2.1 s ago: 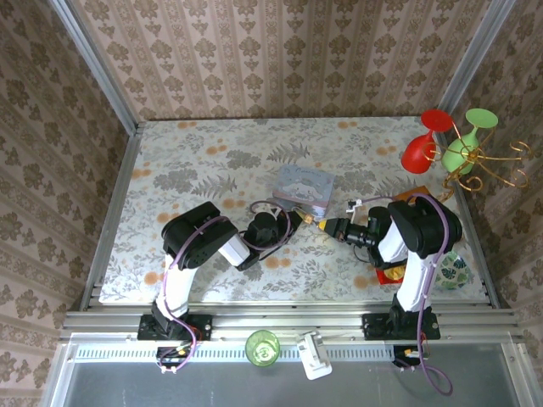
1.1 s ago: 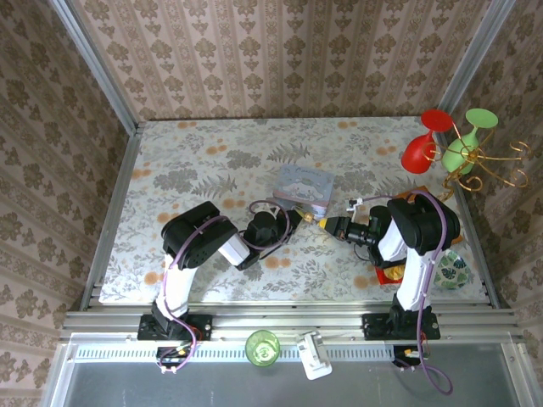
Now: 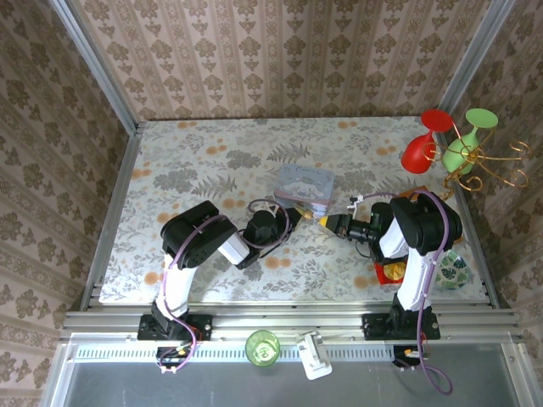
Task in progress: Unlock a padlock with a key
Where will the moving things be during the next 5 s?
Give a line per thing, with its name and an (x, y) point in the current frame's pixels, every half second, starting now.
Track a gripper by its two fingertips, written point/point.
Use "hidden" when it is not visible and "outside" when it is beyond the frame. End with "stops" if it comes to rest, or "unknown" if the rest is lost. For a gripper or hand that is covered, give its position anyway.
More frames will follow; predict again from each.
robot's left gripper: (302, 211)/(302, 211) (304, 208)/(304, 208) (303, 210)/(303, 210) (302, 211)/(302, 211) (304, 210)/(304, 210) (302, 209)/(302, 209) (301, 211)/(303, 207) (302, 210)/(306, 205) (304, 214)/(311, 209) (304, 213)/(311, 208) (308, 210)/(318, 205)
robot's right gripper: (321, 220)/(321, 220) (320, 218)/(320, 218) (321, 216)/(321, 216) (321, 211)/(321, 211) (320, 210)/(320, 210) (315, 210)/(315, 210) (314, 219)/(314, 219) (309, 225)/(309, 225) (311, 218)/(311, 218) (319, 216)/(323, 217) (325, 214)/(332, 215)

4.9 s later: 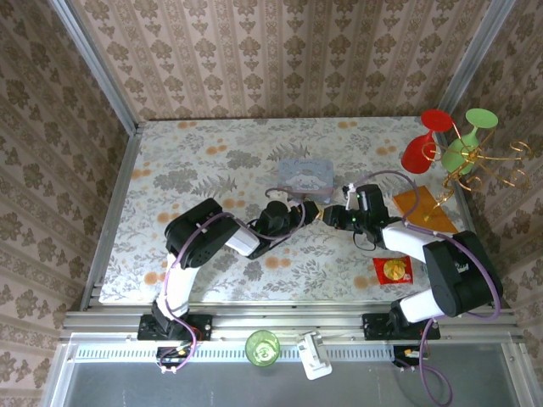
small brass padlock: (316, 214) (318, 212) (319, 213) (319, 214) (319, 215) (315, 217) (309, 217) (303, 217) stops
small silver key: (322, 217) (324, 215) (325, 216) (324, 218) (323, 220) (320, 223) (314, 224) (307, 224) (304, 224) stops
robot's left gripper: (309, 210)/(318, 205) (308, 209)/(318, 204) (311, 206)/(321, 201) (311, 205)/(319, 201) (312, 204)/(319, 200) (313, 204)/(314, 203) (305, 205)/(305, 205) (301, 205)/(301, 204) stops
robot's right gripper: (324, 213)/(331, 215) (322, 215)/(329, 216) (326, 203)/(330, 204) (322, 208)/(325, 208) (319, 208)/(321, 209) (322, 210)/(326, 212) (313, 222)/(321, 221) (303, 225)/(311, 222) (304, 225)/(310, 222) (303, 224)/(304, 223) (302, 224)/(302, 224)

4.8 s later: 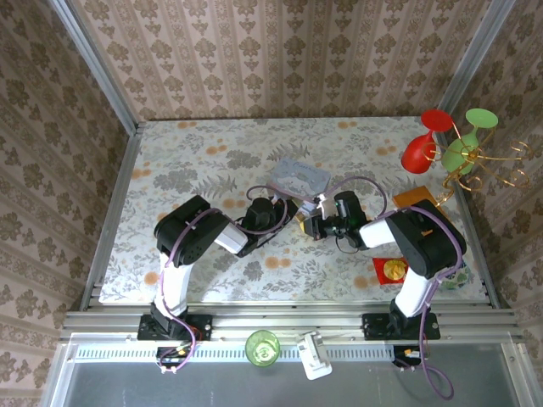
robot's left gripper: (297, 205)/(298, 204) (295, 204)/(296, 203) (292, 211)/(297, 207) (278, 199)/(284, 195) (284, 207)/(290, 207) (275, 210)/(280, 210) (264, 203)/(272, 204) (269, 194)/(276, 195) (275, 216)/(288, 221) (275, 213)/(286, 217) (277, 212)/(284, 216)
robot's right gripper: (302, 224)/(303, 224) (300, 223)/(300, 223) (300, 222)/(300, 222) (301, 221)/(303, 222) (305, 216)/(312, 216) (296, 215)/(304, 214) (299, 213)/(307, 213) (285, 217)/(291, 216) (304, 212)/(311, 212) (315, 214)/(323, 214) (318, 214)/(326, 214)

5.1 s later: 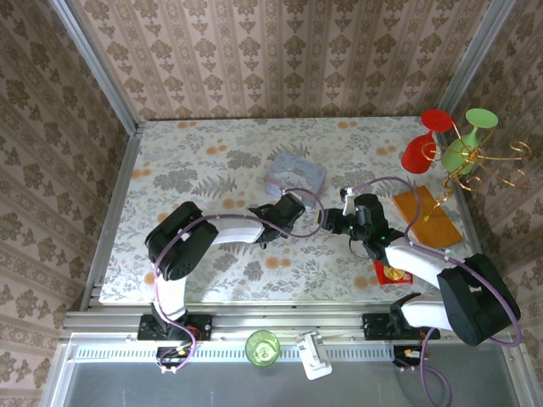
robot's left gripper: (277, 212)/(284, 216) (279, 204)/(283, 209) (285, 202)/(287, 207) (289, 190)/(294, 201) (261, 196)/(266, 197) (266, 210)/(267, 210) (275, 209)/(275, 209) (280, 199)/(281, 200) (274, 190)/(280, 191) (289, 198)/(297, 201) (279, 202)/(290, 205)
robot's right gripper: (319, 213)/(326, 213) (322, 194)/(331, 196) (316, 171)/(324, 174) stops

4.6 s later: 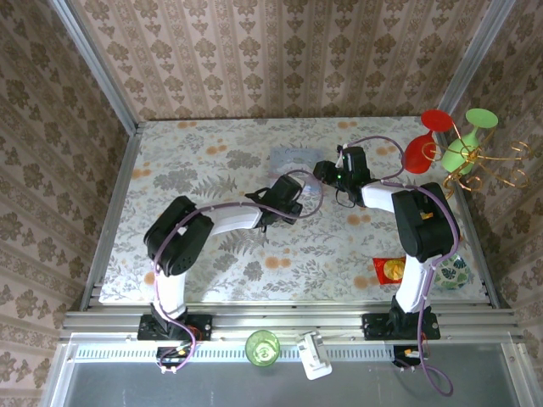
robot's left gripper: (285, 202)/(296, 206) (281, 202)/(294, 204) (281, 202)/(293, 202) (282, 201)/(289, 201) (285, 197)/(292, 199) (294, 191)/(295, 192) (307, 190)/(309, 192) (319, 194)/(321, 197) (317, 191)/(325, 199) (242, 171)/(272, 183) (181, 193)/(213, 195)
robot's right gripper: (316, 168)/(323, 171) (316, 168)/(323, 171) (316, 169)/(323, 172) (316, 170)/(323, 172) (316, 169)/(323, 172) (317, 168)/(323, 171) (318, 167)/(325, 170) (317, 168)/(324, 170) (331, 169)/(340, 172) (349, 194)/(378, 195) (358, 207)/(389, 204)

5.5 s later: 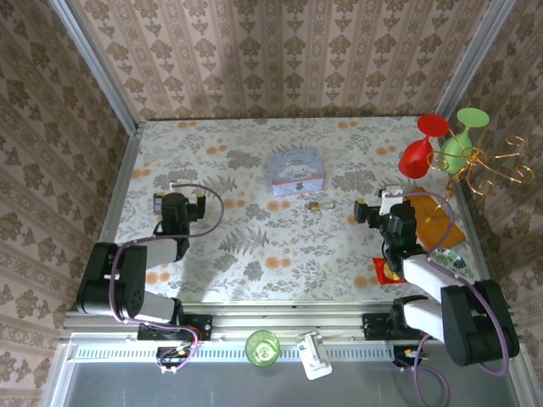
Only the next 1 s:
robot's right gripper: (363, 199)/(393, 197) (359, 194)/(388, 192) (363, 188)/(392, 187)

